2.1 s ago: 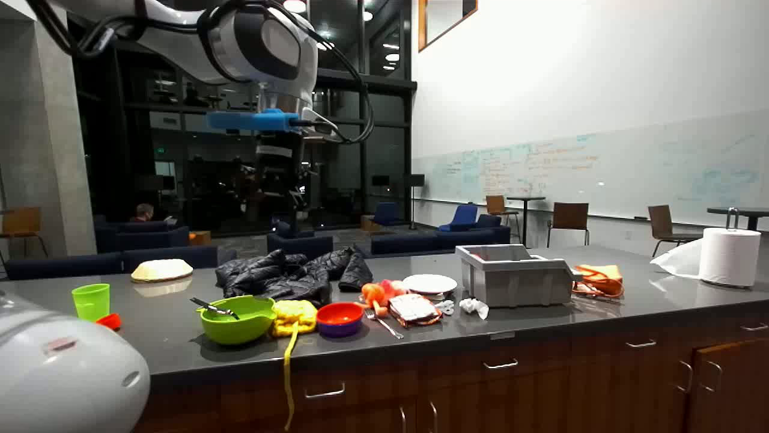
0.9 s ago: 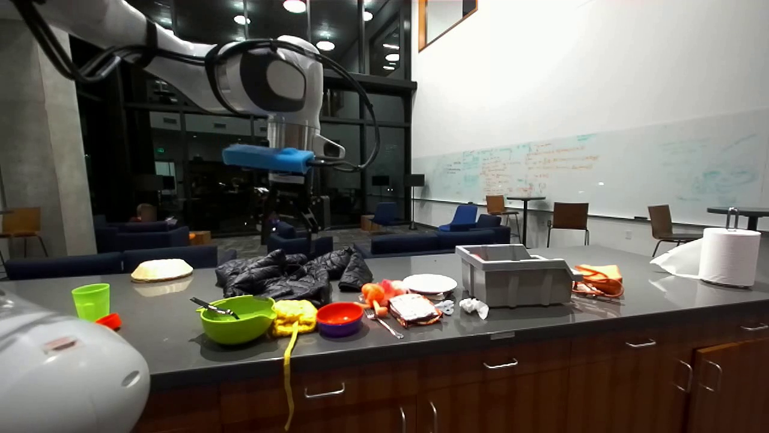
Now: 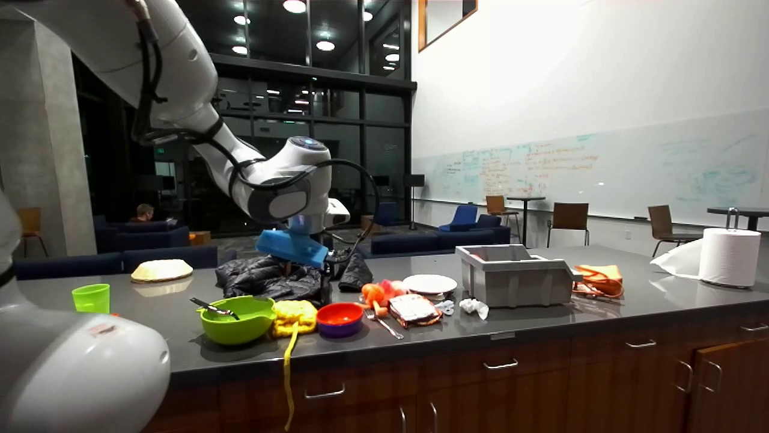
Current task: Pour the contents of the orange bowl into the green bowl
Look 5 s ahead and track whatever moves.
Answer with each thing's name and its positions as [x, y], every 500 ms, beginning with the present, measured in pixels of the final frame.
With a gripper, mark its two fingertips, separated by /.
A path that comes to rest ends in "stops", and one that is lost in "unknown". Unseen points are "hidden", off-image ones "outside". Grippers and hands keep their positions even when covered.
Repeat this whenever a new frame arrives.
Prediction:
gripper: [322, 285]/[289, 275] [328, 292]/[296, 285] [352, 299]/[320, 293] [352, 297]/[320, 290] [358, 313]/[329, 303] [366, 321]/[338, 309] [364, 320]/[338, 309] [370, 322]/[344, 313] [369, 317]/[356, 314] [362, 314]/[360, 313] [368, 313]/[352, 309]

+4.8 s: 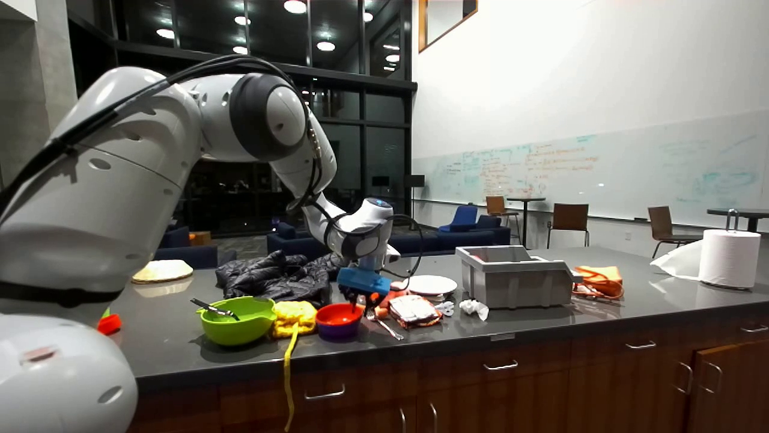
orange bowl: [339, 316] [339, 316] [338, 316] [338, 316] [338, 316] [337, 316] [327, 301] [313, 280] [290, 278] [274, 278] [259, 279]
purple bowl: [339, 322] [339, 322] [338, 322] [338, 322] [338, 322] [337, 321] [328, 306] [316, 286] [293, 284] [276, 283] [260, 283]
gripper: [365, 314]/[354, 311] [373, 312]/[348, 306] [373, 320]/[345, 312] [366, 323]/[351, 319] [360, 320]/[358, 319] [360, 320]/[358, 319] [351, 300]/[349, 300] [339, 277]/[337, 277] [317, 273]/[314, 274] [300, 281]/[298, 281] [283, 282]/[281, 282]

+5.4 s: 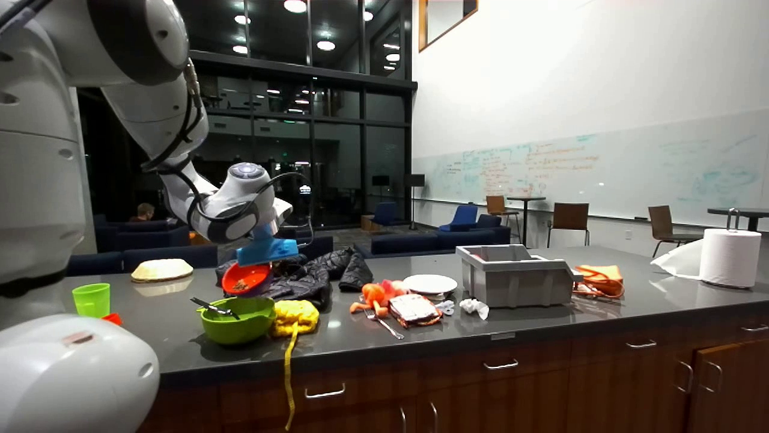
orange bowl: [246, 279] [244, 256] [253, 250] [256, 269] [246, 278] [243, 270] [240, 262] [242, 262] [237, 266] [228, 268] [226, 265]
purple bowl: [248, 283] [245, 259] [253, 251] [256, 270] [246, 279] [243, 271] [240, 263] [241, 263] [236, 266] [227, 268] [225, 265]
gripper: [274, 270]/[272, 271] [269, 250]/[267, 251] [280, 235]/[278, 235] [286, 265]/[283, 265] [277, 274]/[275, 275] [264, 276]/[262, 276] [265, 263]/[262, 263] [269, 265]/[267, 265] [261, 271]/[259, 271] [250, 276]/[248, 276] [247, 272]/[246, 271]

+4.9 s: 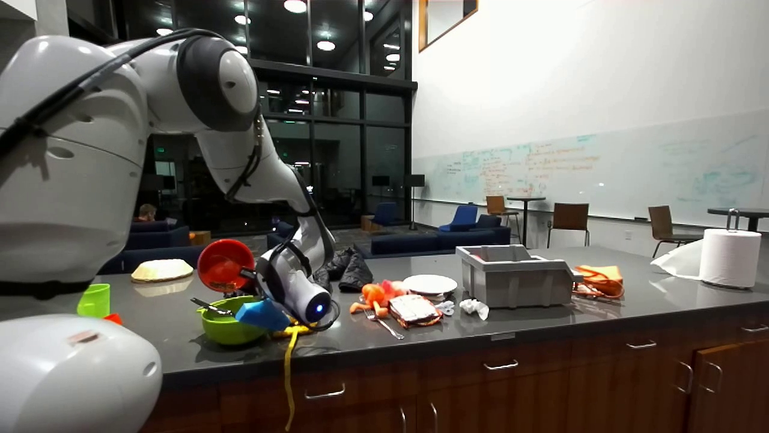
orange bowl: [226, 266] [225, 263] [233, 262] [248, 258] [256, 255] [259, 254] [257, 254] stops
purple bowl: [225, 266] [224, 263] [232, 262] [247, 258] [255, 255] [258, 254] [256, 254] stops
gripper: [247, 272]/[246, 272] [246, 270]/[245, 269] [252, 270]/[250, 270] [267, 267]/[265, 266] [274, 264]/[273, 263] [275, 264]/[274, 263] [271, 264]/[270, 263] [268, 266]/[267, 265] stops

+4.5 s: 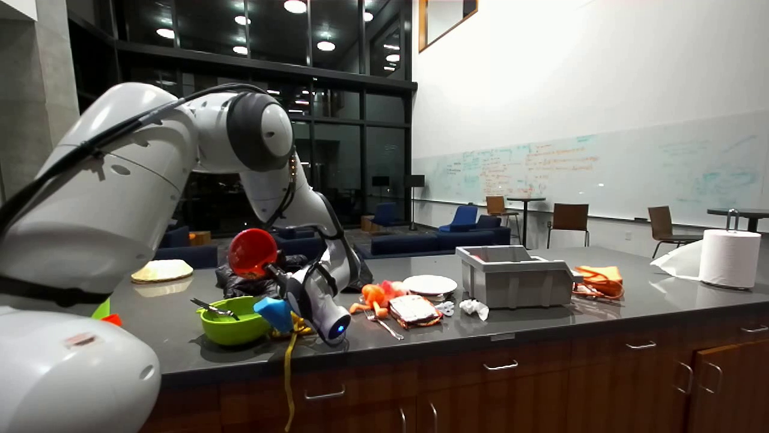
orange bowl: [252, 253] [252, 253] [252, 252] [252, 252] [252, 253] [251, 254] [249, 254] [248, 253] [244, 255] [239, 260] [234, 265]
purple bowl: [250, 253] [250, 253] [250, 252] [250, 252] [250, 253] [248, 254] [247, 254] [245, 253] [241, 255] [235, 260] [231, 265]
gripper: [265, 266]/[264, 264] [264, 266]/[263, 264] [264, 265]/[263, 264] [264, 266]/[263, 264] [262, 266]/[261, 265] [262, 268]/[261, 267] [260, 269]/[259, 267] [259, 266]/[258, 265] [257, 267]/[256, 266] [252, 272]/[250, 271] [248, 277]/[246, 275]

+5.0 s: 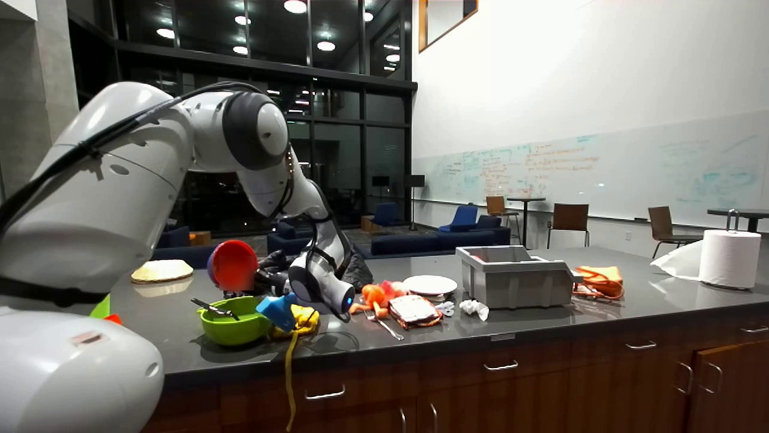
orange bowl: [234, 265] [234, 267] [240, 270] [248, 272] [261, 277] [275, 281] [289, 283] [311, 286] [336, 293] [346, 309] [349, 319]
purple bowl: [231, 265] [231, 268] [237, 272] [246, 274] [260, 279] [274, 284] [288, 286] [311, 290] [336, 297] [346, 315] [349, 325]
gripper: [248, 277]/[246, 275] [249, 278]/[247, 277] [255, 281]/[254, 280] [268, 278]/[266, 277] [281, 283]/[279, 283] [297, 287]/[295, 286] [307, 284]/[305, 284] [332, 286]/[330, 286] [360, 294]/[358, 294] [371, 313]/[369, 312] [373, 321]/[370, 321]

